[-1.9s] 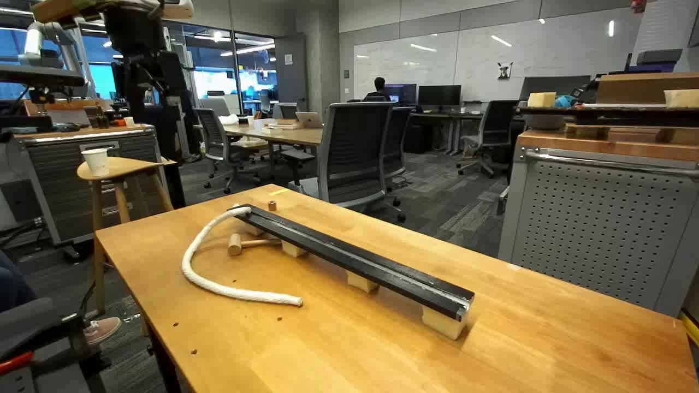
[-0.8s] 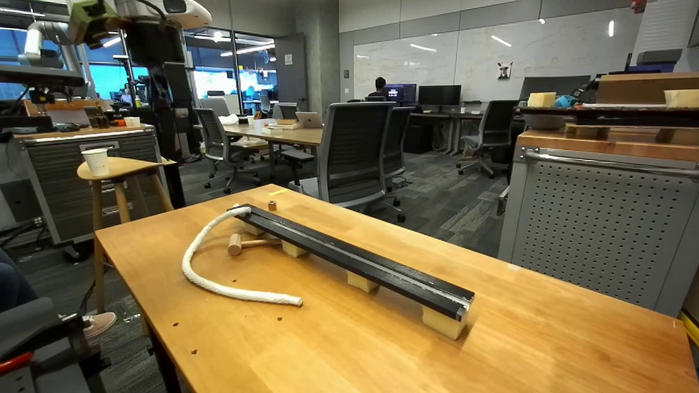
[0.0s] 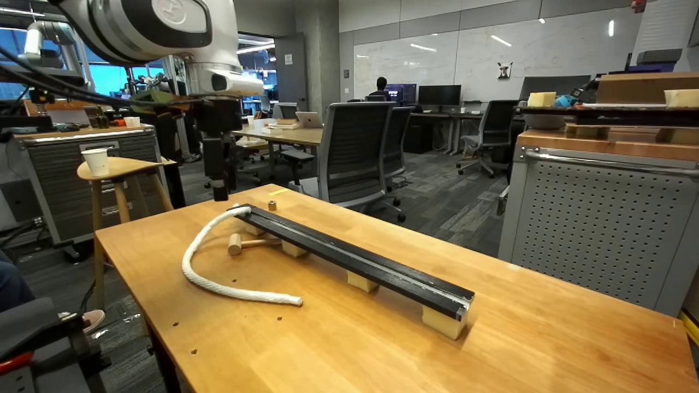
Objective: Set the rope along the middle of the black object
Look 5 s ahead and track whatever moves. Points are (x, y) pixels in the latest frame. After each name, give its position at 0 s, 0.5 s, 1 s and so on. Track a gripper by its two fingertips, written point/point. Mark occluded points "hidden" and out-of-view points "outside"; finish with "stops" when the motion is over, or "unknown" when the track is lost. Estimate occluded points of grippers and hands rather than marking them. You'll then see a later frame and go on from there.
white rope: (223, 265) (223, 265) (223, 265) (223, 265) (223, 265) (224, 266) (246, 258) (269, 250) (292, 243) (312, 238) (321, 239)
small wooden mallet: (247, 243) (247, 243) (247, 243) (247, 243) (247, 243) (247, 243) (248, 243) (250, 243) (255, 242) (261, 241) (261, 241)
gripper: (223, 200)/(231, 190) (241, 227)/(256, 211) (253, 264)/(274, 244) (255, 291)/(276, 269) (256, 309)/(274, 289) (270, 306)/(276, 299) (278, 305)/(281, 302) (309, 272)/(311, 269) (347, 240)/(350, 237) (366, 239)/(370, 236) (375, 252)/(380, 250)

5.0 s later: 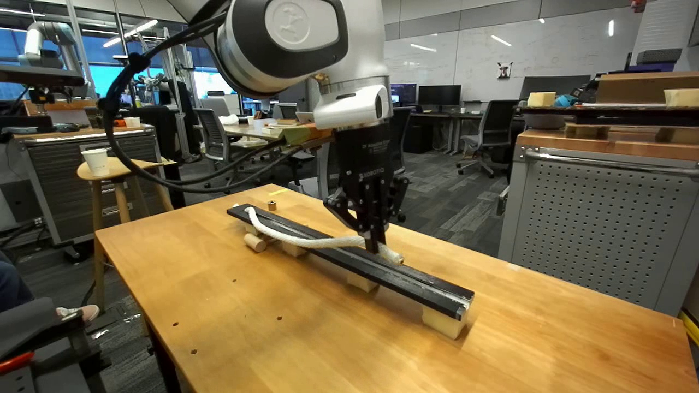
white rope: (321, 239) (330, 244) (340, 247) (342, 249) (344, 251) (347, 252) (350, 250) stops
gripper: (375, 252)/(380, 250) (389, 263)/(395, 261) (404, 263)/(409, 261) (415, 276)/(419, 274) (422, 276)/(426, 274) (415, 285)/(419, 283) (427, 277)/(430, 275) (429, 278)/(432, 276) (428, 286)/(431, 284) (429, 290)/(437, 284) (428, 301)/(453, 286)

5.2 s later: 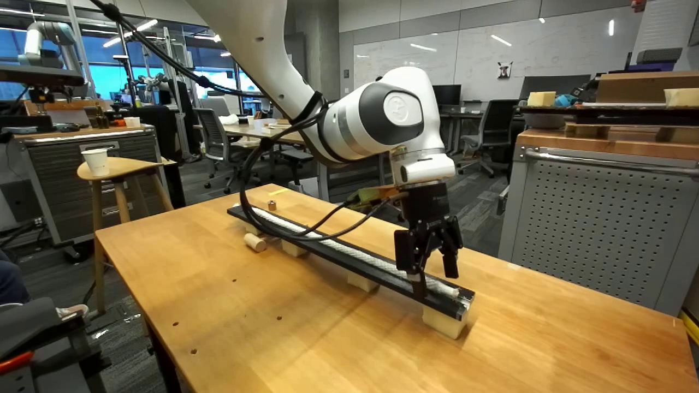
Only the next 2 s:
gripper: (424, 297)/(453, 280) (413, 245)/(433, 228) (362, 179)/(370, 169) (319, 145)/(317, 143) (297, 128)/(288, 134)

